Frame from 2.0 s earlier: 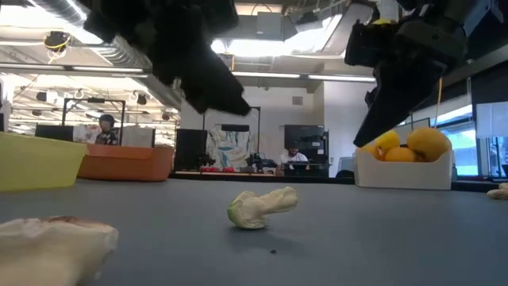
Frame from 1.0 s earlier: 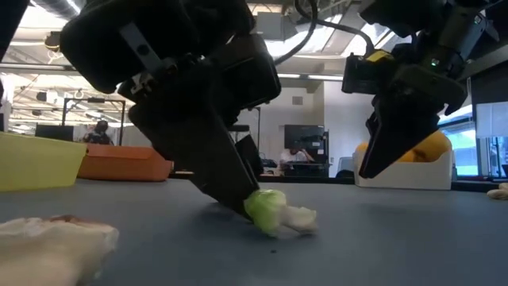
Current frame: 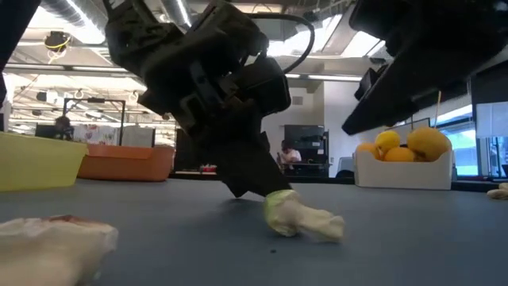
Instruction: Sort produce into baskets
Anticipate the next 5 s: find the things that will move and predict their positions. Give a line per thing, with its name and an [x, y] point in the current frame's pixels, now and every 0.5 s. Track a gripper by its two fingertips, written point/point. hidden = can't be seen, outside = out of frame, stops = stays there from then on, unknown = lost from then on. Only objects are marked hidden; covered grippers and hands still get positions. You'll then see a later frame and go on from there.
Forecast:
green-capped toy mushroom: [302, 217] [302, 217] [302, 217] [299, 216] [290, 214] [264, 203] [235, 185] [231, 192] [230, 191] [224, 186] [208, 147]
robot's left gripper: [286, 196]/[286, 195] [281, 147]/[280, 145] [308, 151]/[287, 118] [306, 204]/[284, 180] [306, 214]/[301, 206] [282, 175]/[282, 175] [250, 182]/[249, 181] [248, 152]/[240, 141] [236, 200]/[225, 202] [225, 199]/[222, 199] [221, 140]/[219, 138]
robot's right gripper: [368, 108]/[348, 133] [373, 151]/[350, 173] [385, 165]/[360, 183] [387, 169]/[364, 188] [387, 171]/[365, 189] [400, 185]/[376, 197] [358, 177]/[348, 185] [343, 182]/[332, 183] [324, 176]/[317, 175] [323, 175]/[316, 174] [308, 163]/[305, 167]

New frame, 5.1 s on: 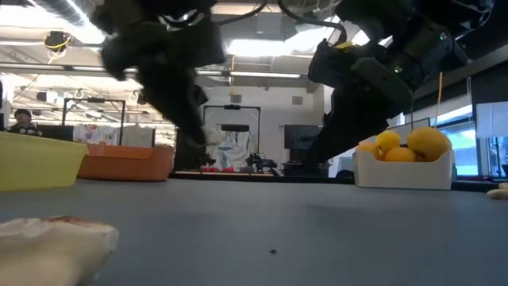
green-capped toy mushroom: [205, 137] [161, 127] [152, 119] [147, 125] [140, 133] hidden hidden hidden hidden hidden hidden
robot's left gripper: [206, 144]/[204, 143] [157, 132]/[156, 130] [155, 122]/[155, 121] [151, 129]/[153, 128] [144, 135]/[147, 136] [140, 127]/[143, 127] [131, 130]/[138, 131] [156, 116]/[162, 108] [182, 52]/[170, 21] [179, 56]/outside [147, 137]/[9, 81]
robot's right gripper: [306, 162]/[305, 167] [295, 151]/[299, 161] [296, 153]/[301, 162] [300, 158]/[304, 166] [303, 162]/[308, 169] [307, 162]/[312, 170] [309, 164]/[313, 171] [308, 154]/[308, 166] [356, 149]/[335, 174] [426, 124]/[379, 170] [422, 124]/[379, 170]

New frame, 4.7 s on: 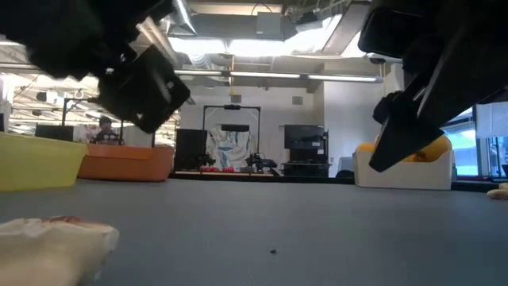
brown-capped toy mushroom: [49, 254] [49, 254] [181, 260] [314, 266] [393, 270] [393, 270] [393, 270] [393, 270] [403, 272] [426, 269] [372, 248]
robot's left gripper: [156, 102]/[84, 41] [155, 188]/outside [126, 229]/[39, 229] [154, 245]/[152, 245] [204, 131]/[197, 126] [251, 148]/[211, 111] [349, 145]/[296, 101] [340, 279]/outside outside outside outside
robot's right gripper: [424, 124]/[379, 169] [421, 124]/[380, 170] [411, 144]/[378, 176] [427, 151]/[387, 179] [462, 53]/[383, 131] [466, 73]/[389, 143] [503, 64]/[404, 146] [475, 106]/[394, 158] [472, 135]/[397, 170] [463, 149]/[396, 174] [460, 168]/[401, 182]

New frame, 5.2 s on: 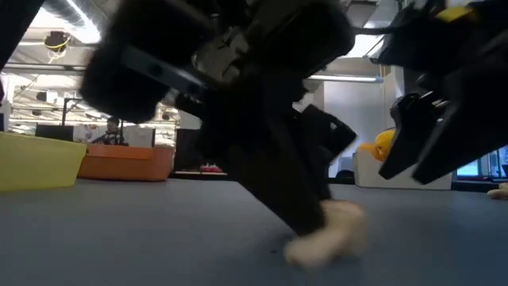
brown-capped toy mushroom: [329, 234] [260, 152] hidden hidden hidden hidden hidden hidden hidden hidden hidden
robot's left gripper: [321, 239]/[314, 239] [260, 149]/[258, 149] [198, 106]/[198, 106] [154, 116]/[156, 116] [141, 127]/[146, 128] [179, 118]/[184, 115] [212, 95]/[215, 89] [223, 83]/[225, 76] [223, 83]/[225, 77] [223, 83]/[224, 77] [223, 103]/[226, 97]
robot's right gripper: [412, 180]/[384, 178] [353, 187]/[351, 181] [332, 185]/[344, 187] [324, 171]/[336, 187] [322, 172]/[334, 186] [399, 125]/[395, 140] outside/[506, 143] outside outside outside [473, 181]/[466, 180]

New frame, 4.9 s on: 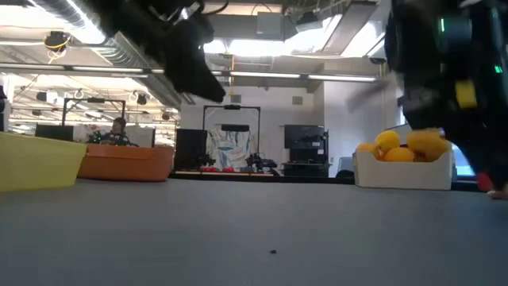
red-capped toy mushroom: [489, 184] [351, 127] [316, 87] [296, 64] [288, 72] [258, 103] [202, 112] [154, 124] hidden hidden hidden
robot's left gripper: [222, 99]/[224, 94] [252, 116]/[254, 106] [287, 99]/[289, 89] [300, 78]/[302, 70] [299, 80]/[299, 79] [277, 118]/[277, 117] [188, 122]/[188, 122] [151, 128]/[152, 128] [139, 141]/[140, 141] [132, 141]/[138, 144] [184, 116]/[189, 112]
robot's right gripper: [504, 190]/[497, 189] [352, 133]/[351, 133] [295, 71]/[295, 74] [293, 69]/[294, 72] [293, 68]/[294, 74] [353, 44]/[343, 70] [407, 149]/[401, 154] [398, 153]/[394, 159] [392, 152]/[390, 157] [392, 152]/[389, 157] [416, 147]/[411, 147]

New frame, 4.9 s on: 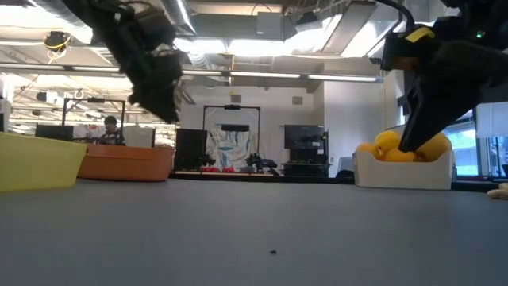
beige toy mushroom: [501, 191] [501, 191] [501, 191] [501, 191] [500, 191] [463, 185] [380, 161] [327, 132] [310, 113] [310, 111] [301, 108]
robot's left gripper: [172, 123]/[178, 121] [214, 90]/[218, 83] [224, 102]/[227, 94] [229, 105]/[232, 98] [234, 99]/[236, 92] [234, 99]/[236, 92] [239, 111]/[243, 104] [287, 105]/[292, 94] [302, 104]/[309, 97] [303, 105]/[306, 102] [303, 104]/[304, 103]
robot's right gripper: [406, 150]/[402, 152] [446, 148]/[442, 144] [482, 165]/[480, 162] outside outside [488, 191]/[488, 191] [372, 166]/[372, 166] [336, 145]/[336, 145] [316, 124]/[316, 125] [311, 119]/[311, 119] [321, 103]/[321, 115]

